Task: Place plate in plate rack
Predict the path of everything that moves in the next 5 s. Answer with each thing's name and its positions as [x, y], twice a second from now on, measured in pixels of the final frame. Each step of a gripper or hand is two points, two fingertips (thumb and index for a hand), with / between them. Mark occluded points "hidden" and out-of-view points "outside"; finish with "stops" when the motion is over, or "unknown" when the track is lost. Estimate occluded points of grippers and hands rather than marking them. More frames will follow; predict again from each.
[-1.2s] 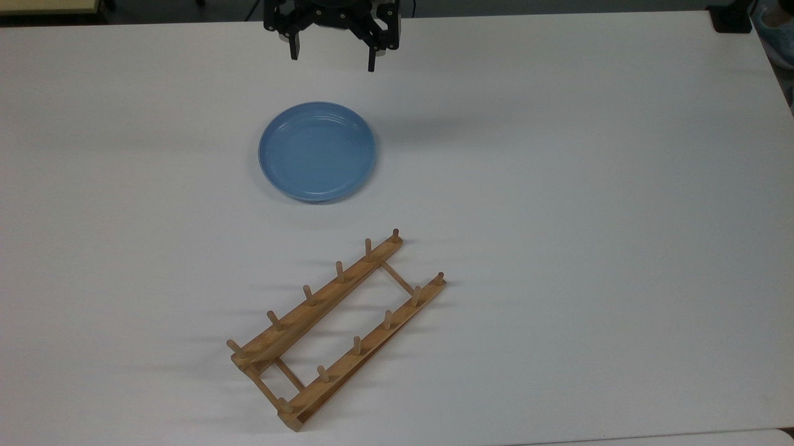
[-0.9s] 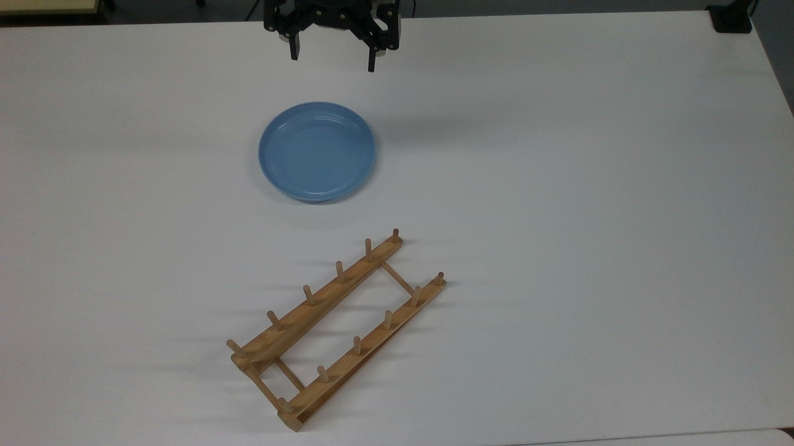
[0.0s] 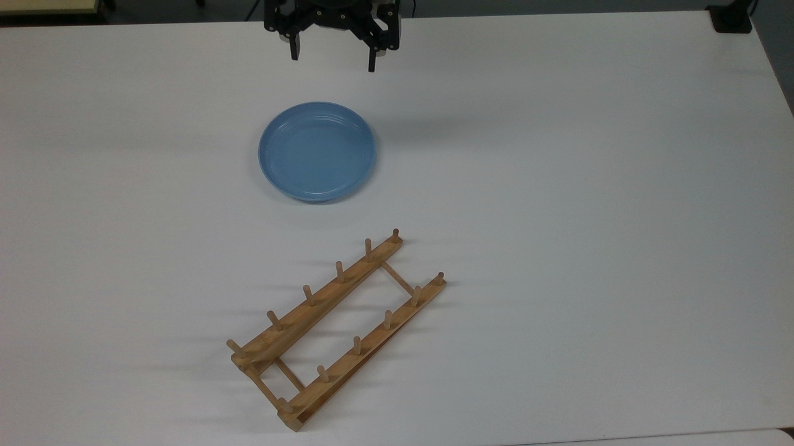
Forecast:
blue plate: [316, 152] [316, 152] [316, 152] [316, 152] [316, 152] [316, 152] [317, 154] [327, 159] [331, 166] [324, 201] [308, 257]
gripper: [299, 55]/[369, 66] [292, 57]/[362, 65] [240, 66]/[310, 66] [207, 118]/[267, 102] [237, 151]/[276, 138] [244, 165]/[274, 155] [260, 165]/[264, 164] [270, 174]/[273, 173] [259, 160]/[262, 160] [253, 177]/[257, 177] [224, 222]/[228, 223]

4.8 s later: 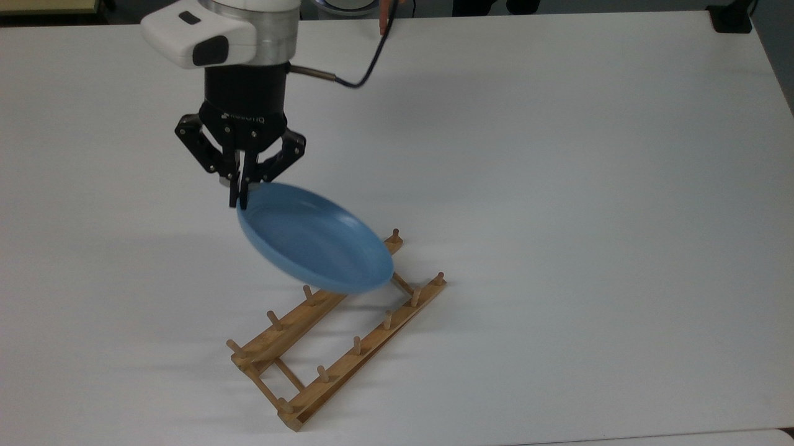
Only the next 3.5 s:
blue plate: [315, 238] [301, 280] [325, 294] [341, 303] stops
human hand: [395, 11]/[383, 33] outside outside outside outside outside outside [418, 17]/[393, 35]
gripper: [233, 204]/[238, 205] [230, 226]/[234, 228] [263, 235]/[267, 237] [278, 257]/[282, 258] [285, 260]/[294, 263] [261, 235]/[313, 256] [270, 165]/[339, 189] [314, 87]/[382, 103]

